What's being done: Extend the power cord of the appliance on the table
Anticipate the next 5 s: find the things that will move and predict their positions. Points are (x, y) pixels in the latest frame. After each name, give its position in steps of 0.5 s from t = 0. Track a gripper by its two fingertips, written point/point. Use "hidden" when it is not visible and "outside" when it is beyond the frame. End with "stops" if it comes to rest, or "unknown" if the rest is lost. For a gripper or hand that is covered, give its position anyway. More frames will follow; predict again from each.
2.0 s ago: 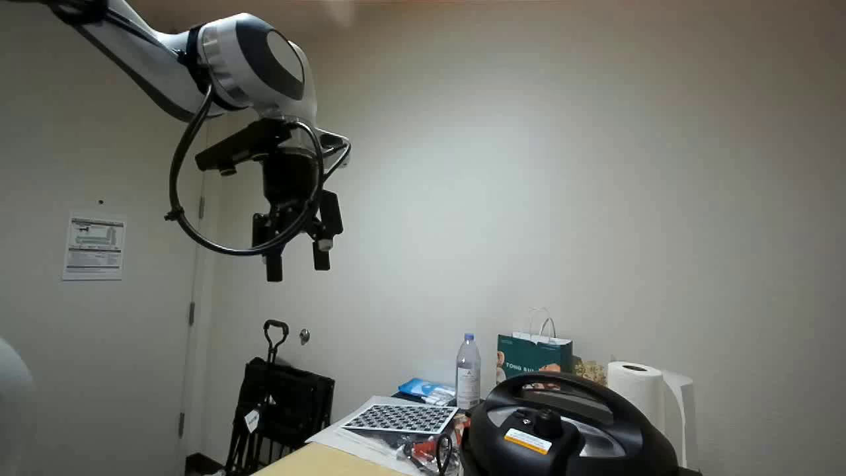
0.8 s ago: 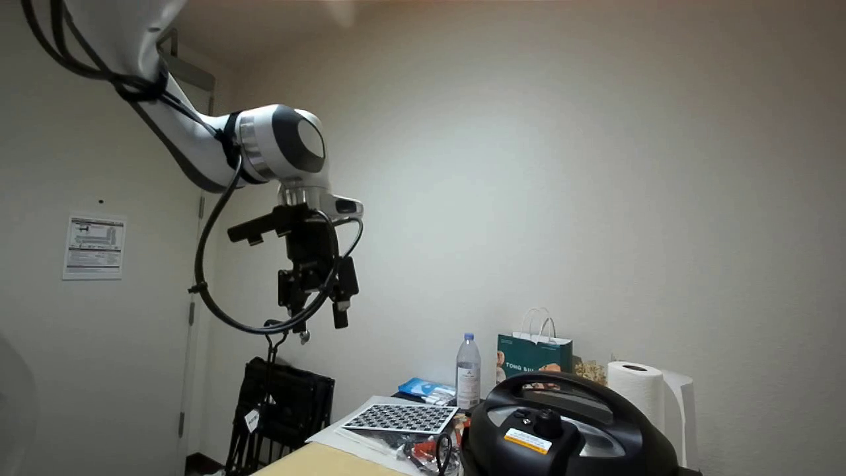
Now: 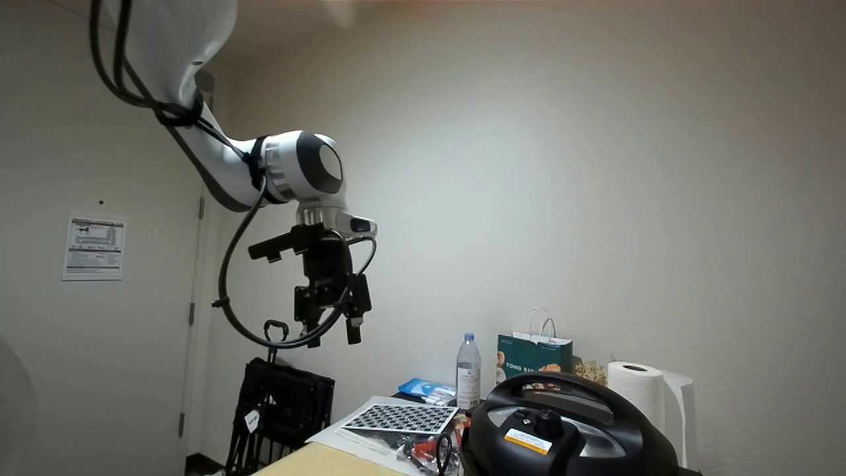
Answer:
gripper: (353, 343)/(316, 347) (410, 334)/(373, 342) (405, 344)/(368, 352) (406, 409)/(374, 414) (414, 416)/(384, 420) (464, 394)/(428, 409) (474, 390)/(437, 406) (472, 409)/(434, 425) (475, 412)/(438, 428) (515, 401)/(477, 423) (511, 408)/(472, 430)

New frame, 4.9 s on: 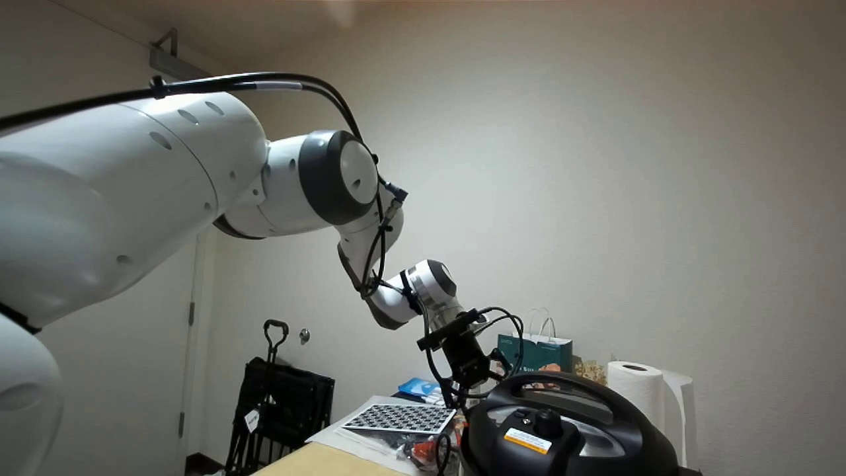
black power cord: (444, 454) (443, 454) (423, 454) (416, 454) (422, 456) (424, 457) (434, 464) (436, 466) (419, 468) stops
gripper: (514, 404)/(475, 426) (503, 420)/(463, 441) (476, 431)/(435, 450) (459, 430)/(418, 449) (476, 448)/(434, 467) (475, 452)/(433, 471) outside outside outside outside (438, 459)/outside

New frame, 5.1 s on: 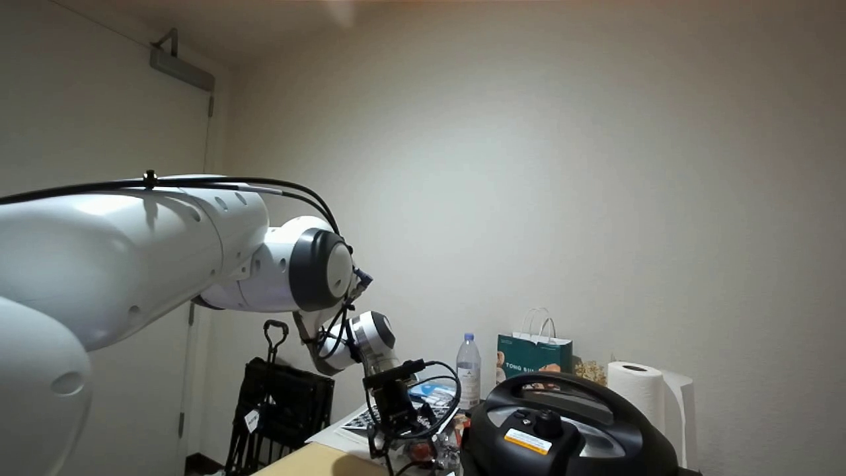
gripper: (436, 457)/(396, 475) (397, 472)/outside outside (397, 467)/outside (382, 471)/outside (378, 472)/outside (381, 470)/outside (408, 468)/(370, 470) outside outside outside

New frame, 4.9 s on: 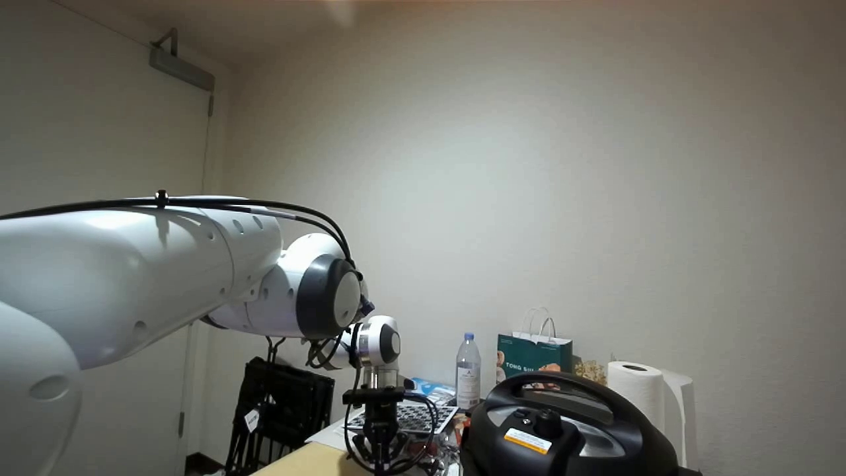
black power cord: (414, 467) (385, 461) (372, 466) stops
gripper: outside (335, 472)/(329, 474) (296, 469)/(287, 473) (312, 456)/(287, 466) (337, 444)/(303, 454) (337, 443)/(307, 450) (342, 450)/(318, 452) (350, 443)/(331, 442) (343, 470)/(331, 464) (339, 471)/(328, 464) outside

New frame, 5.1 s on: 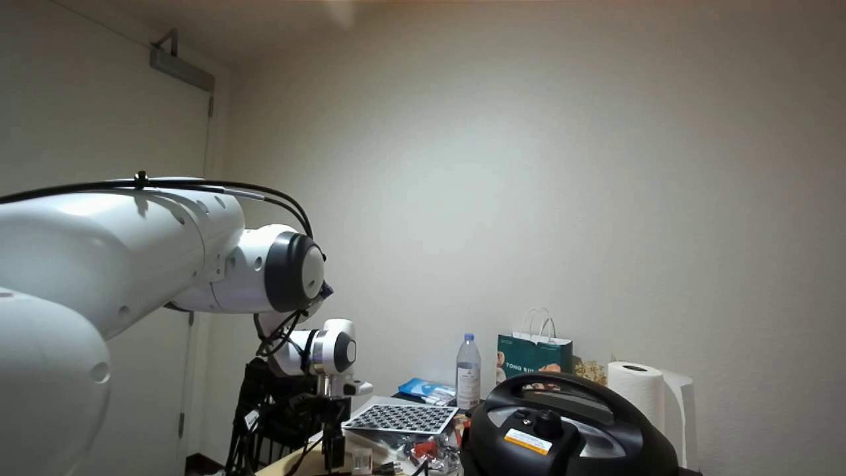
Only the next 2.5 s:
black power cord: (368, 468) (353, 461) (291, 456) (266, 459) (261, 464) (270, 467)
gripper: outside outside outside outside outside (271, 450)/(253, 463)

